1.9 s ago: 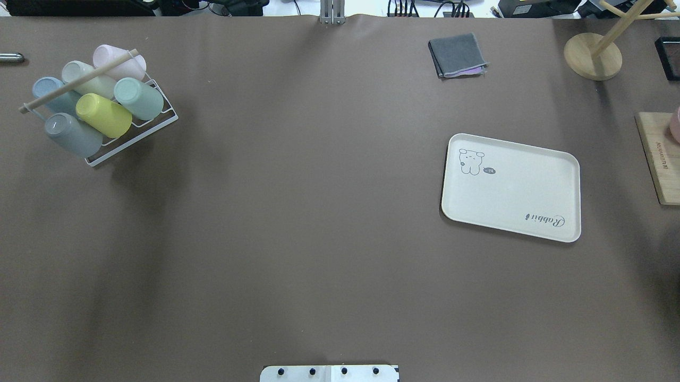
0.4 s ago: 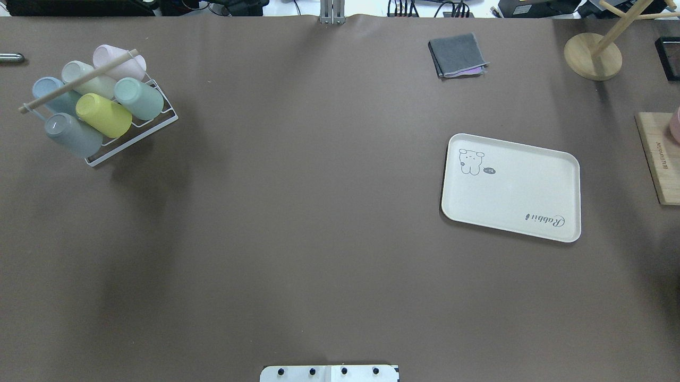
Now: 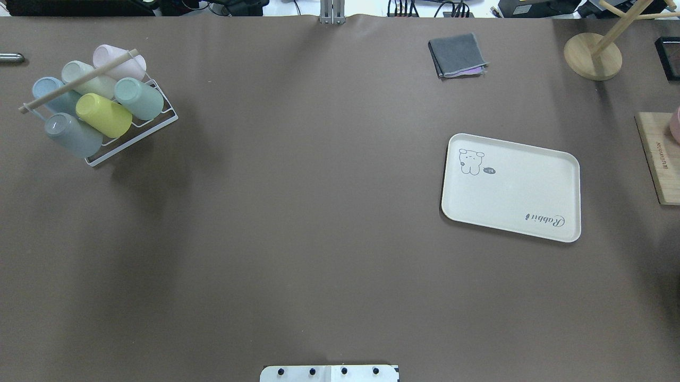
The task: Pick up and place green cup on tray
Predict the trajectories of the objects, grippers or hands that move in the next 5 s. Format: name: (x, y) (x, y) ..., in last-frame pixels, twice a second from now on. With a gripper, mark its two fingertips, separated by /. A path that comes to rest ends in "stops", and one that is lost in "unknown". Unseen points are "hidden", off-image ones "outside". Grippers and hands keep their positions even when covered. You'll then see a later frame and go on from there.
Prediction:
white rectangular tray: (512, 188) (512, 188) (512, 188) (512, 188) (512, 188) (512, 188) (512, 188) (512, 188) (511, 190) (495, 191) (451, 167)
robot's left gripper: outside outside outside/(1, 44) (55, 38)/(78, 90) (101, 85)/(101, 133) (128, 95)/(110, 136) (141, 76)/(108, 109) (148, 71)/(113, 98) (141, 81)/(106, 107) (145, 78)/(110, 102) (149, 80)/(116, 103)
robot's right gripper: outside outside (648, 160)/outside (584, 163)/(623, 166) (568, 173)/(604, 178) (570, 180)/(602, 186) (568, 181)/(598, 187) (570, 187)/(587, 190) (574, 191)/(576, 191) (561, 188)/(563, 189) (517, 161)/(519, 162)

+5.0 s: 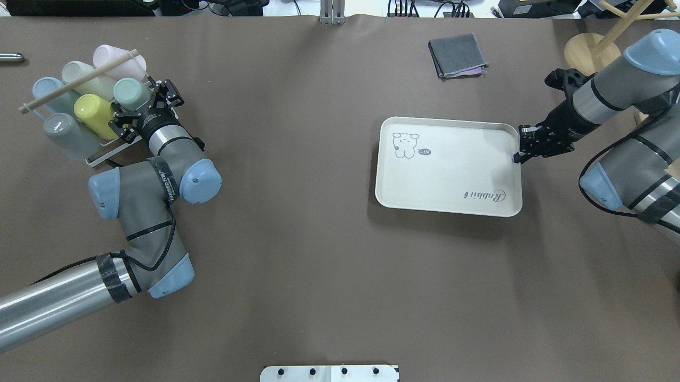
white rectangular tray: (449, 167) (396, 176) (365, 195) (337, 215) (321, 226) (324, 225) stops
robot's right gripper: (515, 161)/(517, 161) (460, 163)/(462, 163) (408, 198)/(410, 199) (390, 207)/(392, 207) (384, 208)/(386, 208) (387, 208)/(389, 209) (395, 212)/(397, 212) (403, 200)/(420, 203) (458, 186)/(494, 195) (596, 202)/(635, 206) outside

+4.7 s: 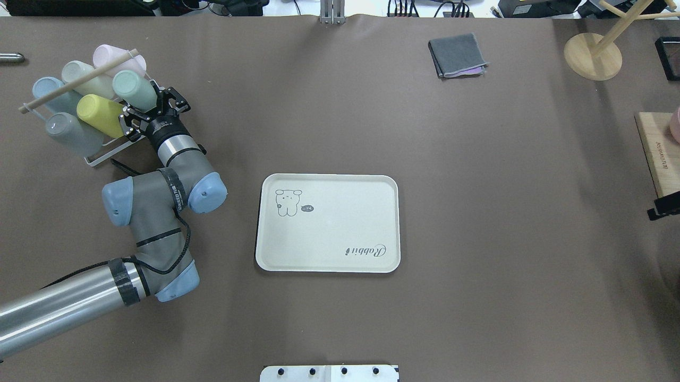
green cup: (136, 90) (128, 83) (120, 75) (118, 67) (123, 58) (161, 65) (202, 76) (248, 97) (292, 119) (321, 142) (333, 162)
robot's left gripper: (152, 84)/(127, 98) (146, 82)/(120, 95) (141, 73)/(113, 85) (133, 58)/(102, 70) (148, 57)/(116, 69) (180, 53)/(152, 66) (230, 67)/(211, 88) (270, 85)/(264, 114) (302, 101)/(306, 133) (332, 125)/(343, 155) (339, 155)/(350, 183)
robot's right gripper: (649, 215)/outside outside outside outside outside outside outside stops

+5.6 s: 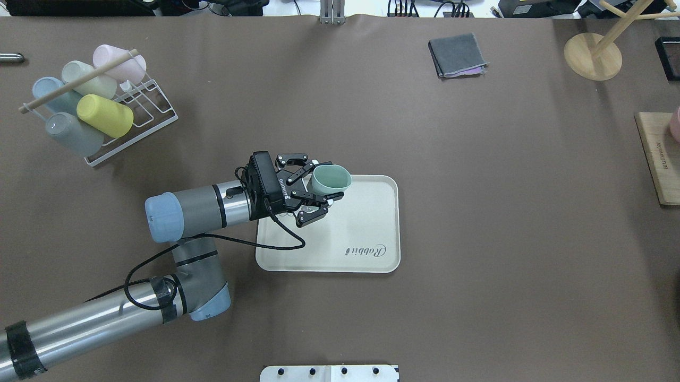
green cup: (329, 184) (330, 194) (329, 200) (327, 202) (326, 205) (315, 209) (305, 213) (294, 216) stops
robot's left gripper: (333, 167)/(344, 194) (336, 177)/(346, 204) (334, 186)/(343, 213) (331, 186)/(341, 213) (332, 190)/(341, 217) (320, 192)/(330, 223) (297, 192)/(310, 230) (302, 186)/(315, 226) (299, 151)/(316, 189) (237, 103)/(260, 136) (142, 27)/(178, 63)

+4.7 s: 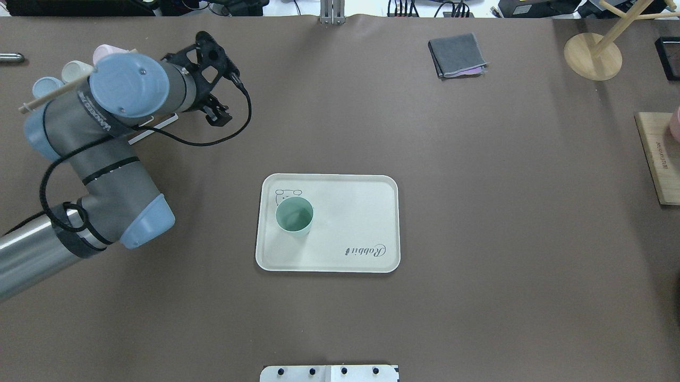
robot's left gripper: (194, 72)/(223, 107) (104, 14)/(144, 48) outside/(42, 61) outside outside outside outside outside outside outside outside

